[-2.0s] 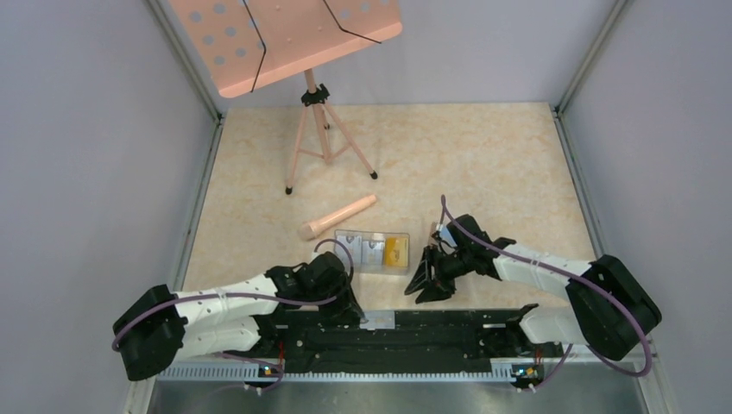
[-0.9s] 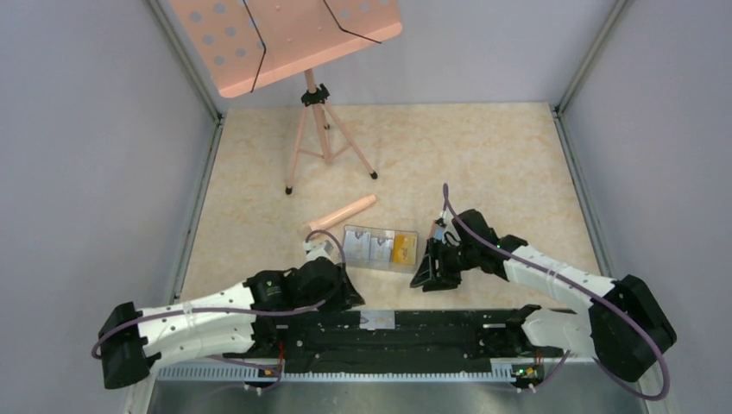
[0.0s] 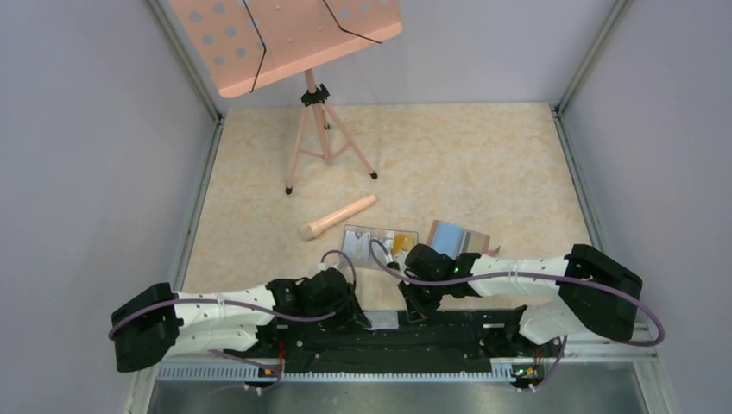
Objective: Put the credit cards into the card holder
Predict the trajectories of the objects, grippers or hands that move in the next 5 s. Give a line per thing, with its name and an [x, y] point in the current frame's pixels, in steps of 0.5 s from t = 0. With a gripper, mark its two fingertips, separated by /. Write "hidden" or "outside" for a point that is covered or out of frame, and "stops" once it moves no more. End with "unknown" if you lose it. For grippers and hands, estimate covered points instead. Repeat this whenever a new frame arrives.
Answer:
silver credit card: [381, 320] [382, 320] [382, 320] [382, 320] [384, 320] [384, 320] [388, 320] [395, 302] [405, 259] [414, 227] [417, 240]
robot's left gripper: [362, 329]/[370, 325] [362, 328]/[373, 323] [363, 320]/[373, 318] [357, 317]/[369, 313] [363, 322]/[373, 318] [370, 322]/[379, 319] [369, 321]/[374, 320] [380, 315]/[380, 315] [393, 265]/[393, 265] [407, 220]/[407, 220] [407, 227]/[407, 227]
robot's right gripper: [410, 319]/[410, 319] [399, 321]/[399, 321] [400, 315]/[400, 315] [401, 309]/[402, 309] [403, 309]/[403, 308] [403, 318]/[403, 318] [401, 318]/[401, 318] [403, 312]/[403, 312] [414, 259]/[425, 255] [429, 228]/[437, 228] [418, 223]/[419, 223]

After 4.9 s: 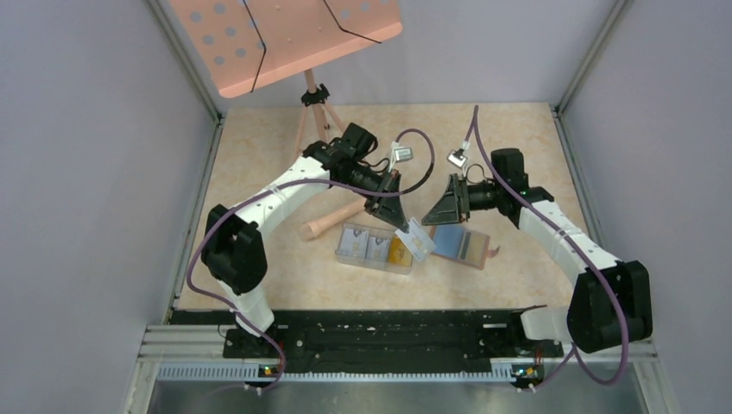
silver credit card: [416, 240] [417, 239] [413, 240] [409, 241] [408, 241] [409, 244] [455, 236] [463, 237] [465, 238] [460, 237] [456, 238]
robot's left gripper: [406, 227]/[406, 227] [407, 225]/[407, 225] [404, 223]/[404, 223] [399, 228]/[399, 228] [399, 228]/[399, 228] [397, 224]/[402, 224] [415, 206]/[420, 204] [423, 212]/[425, 211] [425, 222]/[425, 222] [424, 227]/[424, 227] [424, 230]/[424, 230]
robot's right gripper: [421, 221]/[423, 222] [413, 235]/[413, 235] [413, 239]/[413, 239] [407, 229]/[407, 230] [404, 233]/[404, 234] [405, 236]/[405, 236] [456, 229]/[456, 229] [471, 224]/[471, 224] [466, 233]/[466, 233] [458, 232]/[458, 232] [456, 232]/[456, 232]

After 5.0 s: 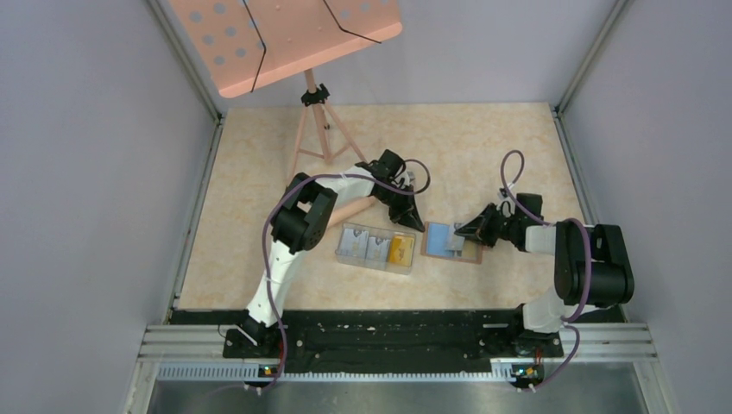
brown card holder with blue sleeves: [453, 242] [452, 244] [449, 248] [452, 246] [458, 245] [464, 244] [467, 245] [468, 245] [468, 245] [468, 245] [461, 246]
robot's right gripper: [456, 232]/[456, 232] [454, 238]/[454, 238] [445, 241]/[445, 241] [447, 235]/[447, 235] [444, 229]/[450, 234] [448, 231]/[464, 238] [452, 231]/[473, 238] [456, 233]/[473, 238] [438, 238]/[450, 242] [460, 237]/[475, 242] [455, 244]/[463, 247]

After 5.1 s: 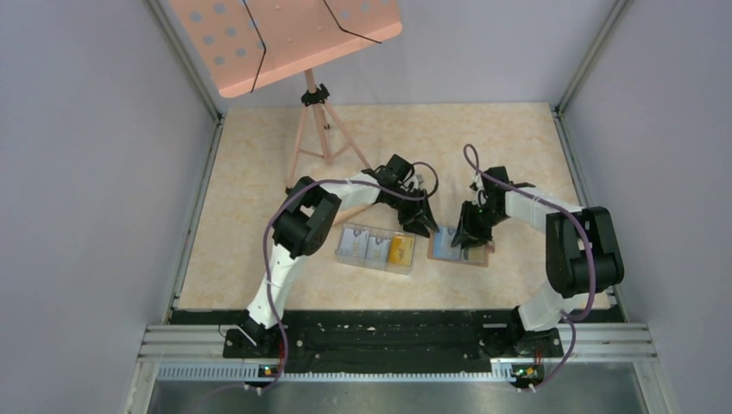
silver credit card: [452, 244] [449, 244] [442, 244] [441, 241] [441, 240] [440, 238] [432, 234] hidden hidden hidden hidden
brown card holder with blue sleeves: [460, 246] [456, 246] [449, 246] [449, 244] [450, 242] [451, 240] [439, 236] stops
robot's left gripper: [430, 236]/[439, 231] [431, 231]/[438, 227] [439, 227]/[445, 224] [427, 231]/[437, 228] [412, 225]/[424, 222] [437, 225]/[438, 225] [423, 219]/[423, 219] [425, 218]/[431, 218] [447, 227]/[456, 225] [442, 234]/[452, 232] [420, 215]/[432, 214]
robot's right gripper: [452, 245]/[459, 247] [450, 245]/[456, 247] [443, 243]/[448, 246] [440, 237]/[446, 240] [437, 236]/[446, 240] [437, 233]/[445, 239] [440, 229]/[453, 235] [445, 233]/[458, 238] [455, 235]/[468, 240] [454, 222]/[467, 226] [441, 217]/[452, 220]

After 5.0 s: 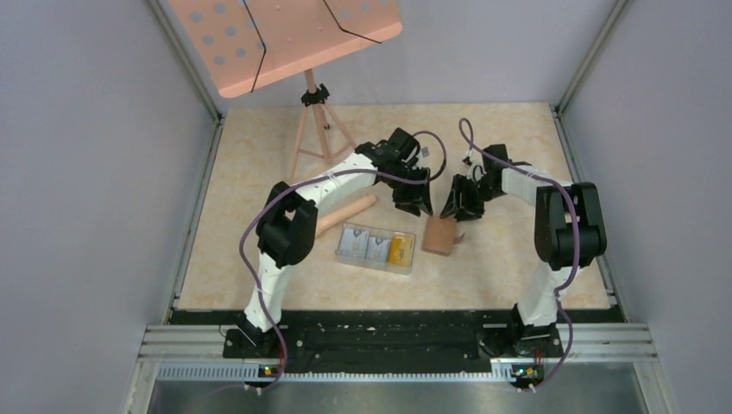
robot's left gripper: [420, 215]/[431, 214] [430, 224]/[433, 223] [439, 231]/[444, 230] [439, 236]/[440, 236] [439, 236]/[439, 236] [439, 236]/[439, 236] [438, 236]/[440, 236] [436, 236]/[442, 234] [436, 227]/[445, 224] [433, 225]/[442, 223] [436, 232]/[438, 231]
robot's right gripper: [441, 217]/[452, 220] [446, 211]/[458, 214] [454, 222]/[454, 222] [467, 238]/[467, 238] [469, 240]/[469, 240] [473, 248]/[473, 248] [456, 237]/[456, 237] stops

